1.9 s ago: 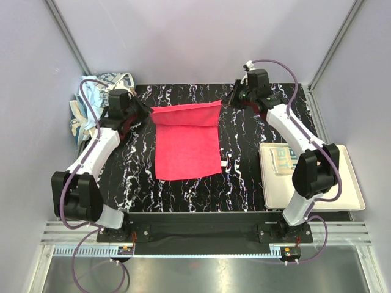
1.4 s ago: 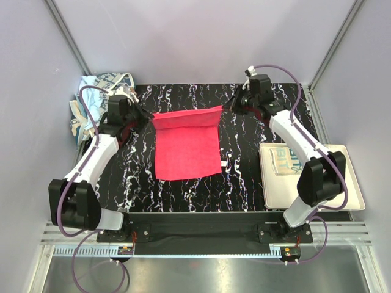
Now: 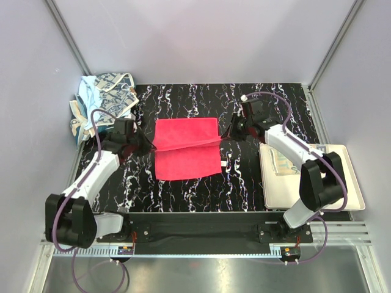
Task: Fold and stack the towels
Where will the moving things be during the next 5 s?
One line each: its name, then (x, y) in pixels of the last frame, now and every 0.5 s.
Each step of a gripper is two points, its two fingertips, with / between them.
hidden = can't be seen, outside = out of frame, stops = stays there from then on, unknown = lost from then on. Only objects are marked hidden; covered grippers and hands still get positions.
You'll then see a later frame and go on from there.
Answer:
robot's left gripper: (155, 148)/(155, 148) (156, 159)/(156, 159) (157, 168)/(157, 168) (157, 171)/(157, 171) (154, 176)/(160, 174) (152, 175)/(158, 172) (149, 134)/(156, 131) (148, 131)/(154, 128) (149, 129)/(156, 125) (152, 127)/(156, 125) (154, 125)/(154, 125)
robot's right gripper: (223, 138)/(223, 138) (224, 148)/(224, 148) (222, 160)/(222, 160) (221, 163)/(222, 163) (222, 167)/(226, 168) (222, 168)/(226, 169) (212, 128)/(218, 129) (218, 120)/(224, 122) (213, 118)/(219, 120) (211, 119)/(216, 122) (212, 120)/(213, 121)

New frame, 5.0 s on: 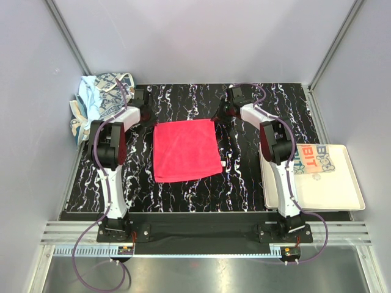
red towel: (187, 151) (189, 145) (190, 139) (190, 129) (192, 131) (198, 142) (198, 143) (194, 135) (194, 137) (195, 144) (194, 146)
robot's left gripper: (154, 125)/(154, 125) (158, 118)/(158, 118) (163, 108)/(163, 108) (160, 96)/(160, 96) (165, 111)/(165, 111) (156, 125)/(156, 125) (161, 114)/(161, 114) (161, 105)/(161, 105) (161, 115)/(161, 115) (162, 129)/(162, 129) (161, 132)/(161, 132)
robot's right gripper: (212, 120)/(213, 121) (220, 117)/(220, 117) (221, 112)/(221, 112) (223, 101)/(223, 101) (227, 112)/(227, 112) (237, 119)/(237, 119) (228, 116)/(228, 116) (227, 108)/(227, 108) (227, 115)/(227, 115) (229, 126)/(229, 126) (228, 135)/(228, 135)

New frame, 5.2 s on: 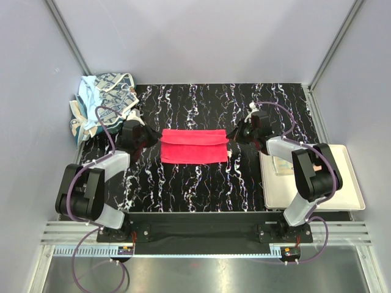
red towel: (194, 146) (194, 147) (194, 148) (194, 148) (194, 148) (194, 148) (194, 148) (202, 153) (213, 159) (233, 165) (253, 166)
robot's left gripper: (160, 135)/(160, 135) (160, 140)/(160, 140) (160, 144)/(160, 144) (161, 153)/(162, 152) (160, 144)/(163, 143) (169, 154)/(172, 153) (169, 154)/(172, 153) (168, 158)/(172, 157) (171, 158)/(175, 157) (173, 168)/(177, 168) (174, 170)/(178, 170)
robot's right gripper: (227, 137)/(227, 137) (228, 140)/(228, 140) (228, 145)/(228, 145) (226, 148)/(230, 150) (228, 142)/(232, 143) (221, 146)/(230, 148) (218, 146)/(226, 147) (220, 146)/(220, 146) (239, 162)/(239, 162) (260, 163)/(260, 163) (282, 156)/(282, 156)

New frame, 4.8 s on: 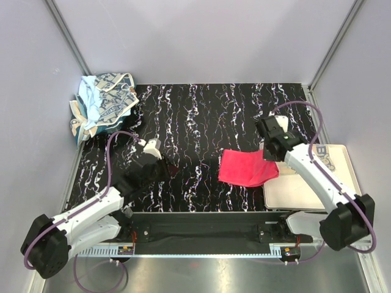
red towel: (248, 168) (264, 164) (272, 158) (279, 156) (284, 155) (290, 155) (295, 154) (299, 157) stops
robot's left gripper: (174, 169)/(178, 169) (174, 171)/(178, 171) (175, 171)/(179, 171) (176, 171)/(180, 171) (177, 172)/(180, 171) (177, 172)/(181, 171) (177, 172)/(181, 172) (178, 173)/(182, 172) (174, 160)/(180, 160) (124, 99)/(133, 90) (124, 103)/(134, 97)
robot's right gripper: (273, 158)/(273, 158) (292, 152)/(292, 152) (303, 145)/(303, 145) (311, 144)/(311, 144) (320, 145)/(320, 145) (325, 145)/(325, 145) (330, 142)/(330, 142) (320, 138)/(343, 143) (267, 105)/(287, 112) (239, 105)/(254, 113) (236, 110)/(249, 118)

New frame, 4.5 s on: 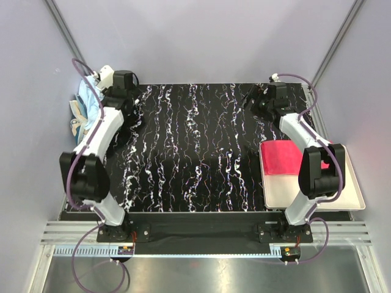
blue patterned towel with cream trim: (114, 100) (114, 100) (114, 100) (114, 100) (114, 99) (120, 96) (143, 102) (183, 129) (185, 142) stops
robot's left gripper: (124, 99)/(133, 91) (123, 103)/(133, 97) (122, 106)/(130, 102) (123, 106)/(128, 104) (125, 104)/(125, 104) (122, 82)/(122, 82) (167, 75)/(167, 75) (192, 136)/(192, 136) (180, 157)/(192, 156) (173, 171)/(181, 170) (181, 180)/(189, 180)
robot's right gripper: (239, 105)/(253, 113) (236, 110)/(249, 118) (235, 109)/(248, 117) (235, 109)/(248, 117) (235, 109)/(248, 117) (232, 111)/(248, 117) (231, 101)/(249, 106) (233, 114)/(250, 120) (221, 150)/(236, 153) (208, 160)/(222, 162) (206, 158)/(216, 158)

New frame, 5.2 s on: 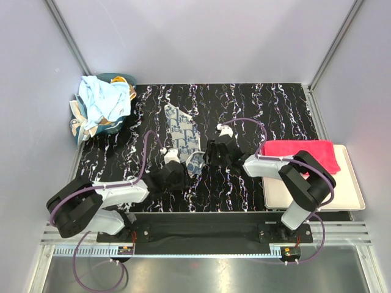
blue patterned towel with cream trim: (185, 141) (185, 141) (185, 140) (183, 139) (184, 130) (187, 121) (192, 123) (192, 130) (192, 136) (193, 141) (193, 147)
robot's left gripper: (183, 180)/(190, 179) (184, 178)/(186, 177) (180, 178)/(180, 178) (174, 178)/(174, 178) (171, 142)/(171, 142) (149, 105)/(149, 105) (140, 83)/(140, 83) (164, 84)/(164, 84) (168, 89)/(168, 89) (166, 103)/(166, 103) (164, 122)/(164, 122)
robot's right gripper: (204, 157)/(214, 156) (205, 152)/(213, 151) (202, 147)/(210, 146) (200, 141)/(200, 141) (202, 120)/(202, 120) (217, 77)/(217, 77) (230, 68)/(230, 68) (220, 85)/(220, 85) (219, 90)/(219, 90) (220, 104)/(220, 104) (220, 121)/(220, 121)

